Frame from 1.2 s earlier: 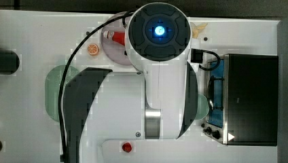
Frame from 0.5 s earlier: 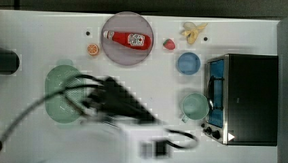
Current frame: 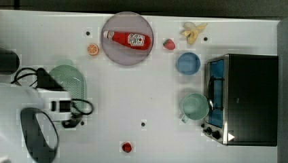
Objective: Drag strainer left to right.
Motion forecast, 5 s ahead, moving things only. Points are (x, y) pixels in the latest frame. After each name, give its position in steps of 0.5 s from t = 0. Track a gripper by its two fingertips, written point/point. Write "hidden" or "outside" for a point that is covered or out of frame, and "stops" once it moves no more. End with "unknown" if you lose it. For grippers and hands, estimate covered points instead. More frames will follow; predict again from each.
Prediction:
green oval strainer: (66, 94) (66, 94) (66, 94) (66, 94) (69, 97) (84, 94) (106, 92) (128, 94) (147, 96) (157, 96) (158, 96)
gripper: (74, 115)/(56, 97) (60, 121)/(53, 100) (69, 112)/(68, 93) (81, 107)/(81, 88) (84, 110)/(84, 91) (97, 108)/(98, 90) (119, 105)/(121, 87) (139, 107)/(141, 89) (158, 108)/(160, 90) (170, 108)/(171, 90) (166, 108)/(161, 89)

